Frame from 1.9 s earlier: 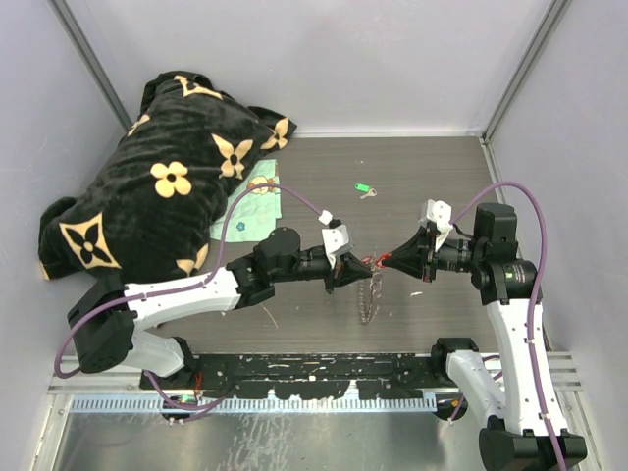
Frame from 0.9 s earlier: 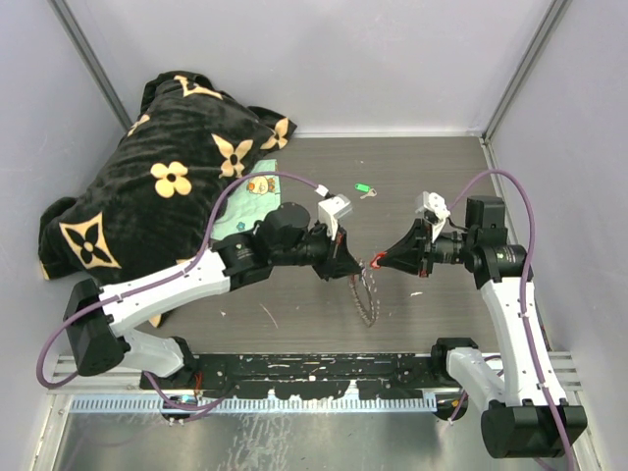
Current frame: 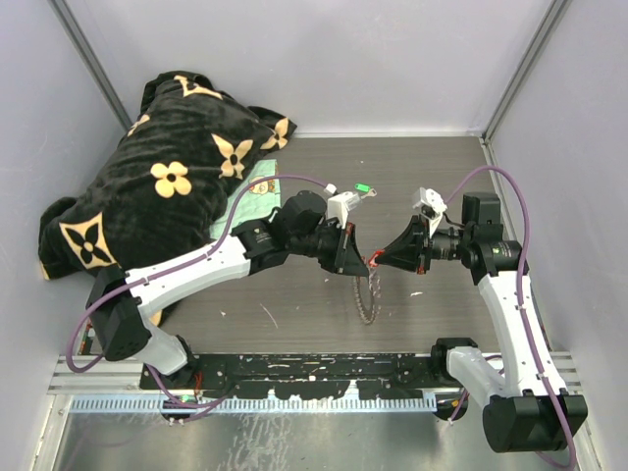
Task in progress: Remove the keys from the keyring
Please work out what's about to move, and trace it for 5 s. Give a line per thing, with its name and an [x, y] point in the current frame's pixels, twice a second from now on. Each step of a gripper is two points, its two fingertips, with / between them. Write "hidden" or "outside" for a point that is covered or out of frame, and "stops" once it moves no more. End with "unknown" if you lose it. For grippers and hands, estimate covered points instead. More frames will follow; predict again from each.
robot's left gripper: [366, 271]/[367, 272] [365, 270]/[368, 271] [362, 271]/[367, 272] [344, 272]/[350, 280] [351, 254]/[356, 271] [366, 255]/[370, 272] [374, 262]/[375, 269] [376, 268]/[376, 269] [373, 269]/[374, 270] [373, 265]/[375, 274] [381, 266]/[382, 275]

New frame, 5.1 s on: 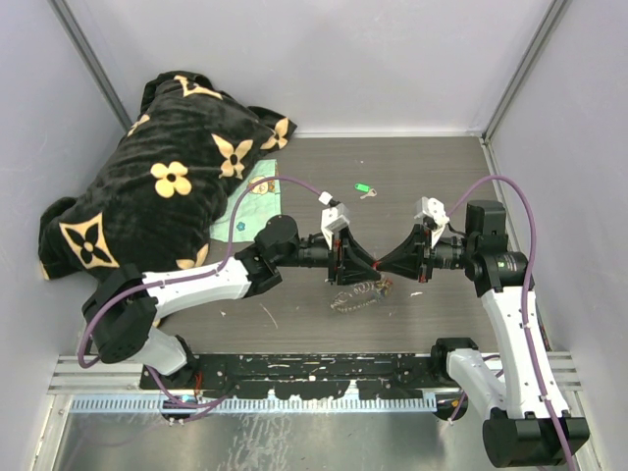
keyring with chain of rings and tagged keys: [363, 293] [362, 294] [358, 290] [349, 274] [356, 279] [361, 277] [363, 270] [364, 267] [364, 271] [363, 279] [367, 278]
robot's left gripper: [380, 268]/[381, 276] [381, 274]/[381, 276] [372, 271]/[373, 272] [359, 249]/[359, 250] [371, 243]/[371, 243] [379, 244]/[379, 245] [378, 239]/[379, 239] [377, 239]/[378, 240] [378, 240]/[379, 241] [381, 243]/[382, 244] [385, 246]/[385, 247]
robot's right gripper: [377, 263]/[377, 263] [377, 265]/[377, 265] [384, 267]/[387, 247] [383, 267]/[384, 267] [378, 266]/[378, 266] [376, 262]/[376, 262] [374, 268]/[374, 266] [382, 262]/[382, 259] stops

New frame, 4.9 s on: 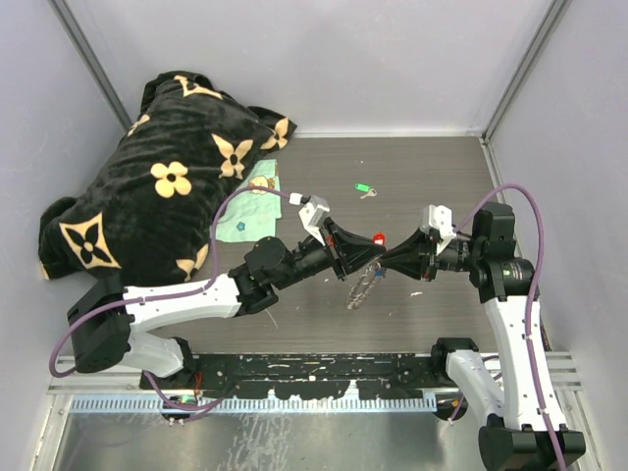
keyring with chain of rings and tagged keys: [366, 278] [372, 280] [373, 282] [370, 284] [367, 291] [370, 302] [374, 309] [376, 310] [374, 311] stops
robot's left gripper: [384, 246]/[385, 247] [386, 245]/[387, 246] [387, 246]/[388, 247] [387, 247]/[388, 248] [379, 255]/[380, 255] [371, 272]/[372, 273] [370, 276]/[370, 277] [370, 278]/[370, 279] [370, 281]/[371, 282] stops
robot's right gripper: [380, 261]/[381, 256] [380, 266]/[380, 258] [380, 265]/[380, 260] [380, 263]/[380, 263] [377, 274]/[377, 274] [379, 285]/[379, 285] [378, 290]/[378, 290] [378, 291]/[378, 291] [378, 295]/[378, 295] stops

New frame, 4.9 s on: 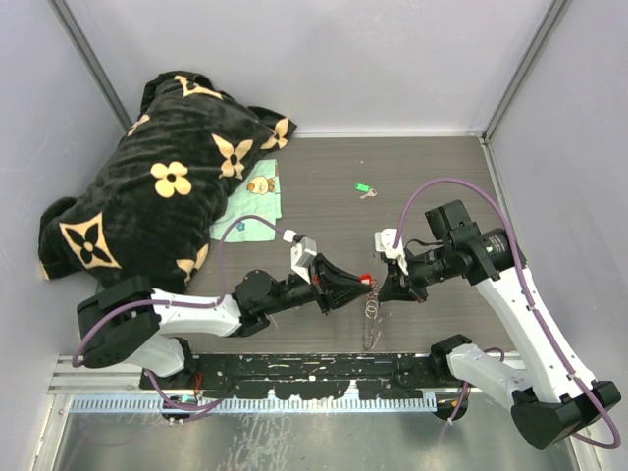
robot's left gripper: [370, 282]/[371, 285] [354, 283]/[356, 291] [367, 295]/[368, 301] [371, 299]/[371, 303] [374, 308]/[374, 314] [376, 311]/[376, 318] [374, 304]/[375, 311] [370, 305]/[372, 317] [366, 296]/[372, 314] [371, 316]/[375, 326] [383, 327]/[386, 340]

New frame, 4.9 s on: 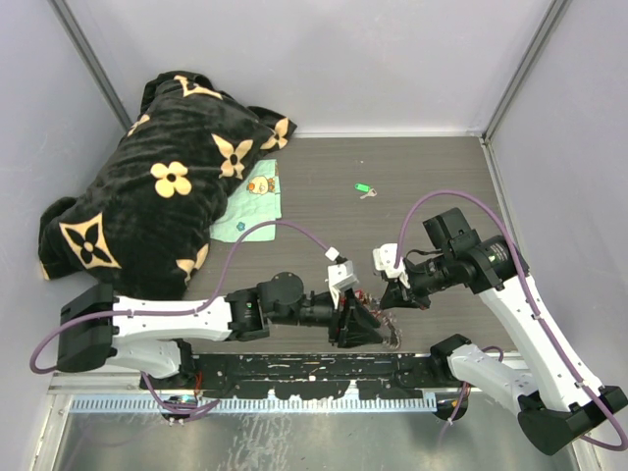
keyring with chain of rings and tagged keys: [379, 319] [376, 318] [373, 320] [370, 320] [369, 319] [372, 323] [375, 327] [376, 327] [374, 323] [369, 321] [357, 308]
robot's left gripper: [380, 326]/[383, 338] [374, 323]/[377, 339] [348, 290]/[350, 296] [365, 294]/[367, 301] [368, 296]/[370, 305] [371, 300]/[373, 310] [373, 298]/[375, 306] [373, 298]/[375, 306] [376, 299]/[377, 306] [374, 302]/[374, 303] [360, 283]/[361, 285]
robot's right gripper: [380, 305]/[380, 305] [379, 304]/[379, 304] [378, 304]/[378, 304] [377, 305]/[377, 305] [377, 305]/[377, 305] [377, 306]/[377, 306] [377, 306]/[377, 306] [377, 305]/[377, 305] [378, 304]/[378, 304] [379, 305]/[378, 298] [376, 288]/[374, 269]

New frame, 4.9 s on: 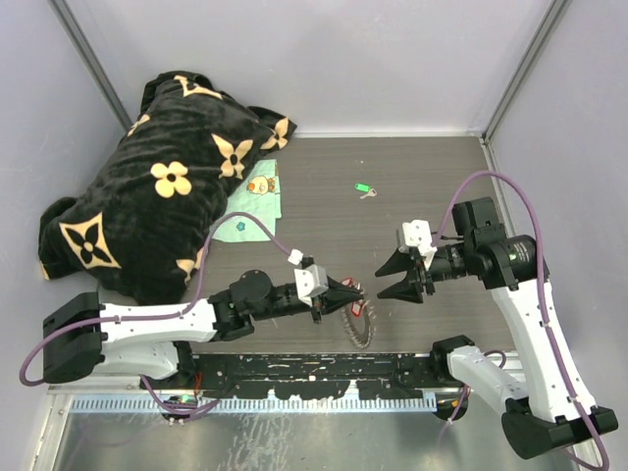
keyring with chain of rings and tagged keys: [357, 312] [355, 281] [359, 288] [356, 290] [357, 293] [364, 296] [361, 290] [361, 290] [374, 289] [380, 283] [372, 285]
robot's left gripper: [362, 291]/[362, 293] [356, 265]/[357, 266] [353, 266]/[354, 268] [359, 267]/[359, 268] [362, 264]/[362, 266] [364, 265]/[364, 267] [366, 265]/[366, 266] [356, 257]/[358, 267] [329, 269]/[334, 285] [331, 272]/[342, 285] [349, 255]/[363, 262]
robot's right gripper: [378, 293]/[375, 274] [370, 256]/[369, 246] [367, 252]/[367, 247] [367, 266]/[366, 259] [367, 270]/[366, 262] [367, 275]/[365, 265] [364, 273]/[363, 270] [365, 272]/[365, 272] [395, 270]/[395, 270] [394, 267]/[394, 267] [387, 271]/[387, 271]

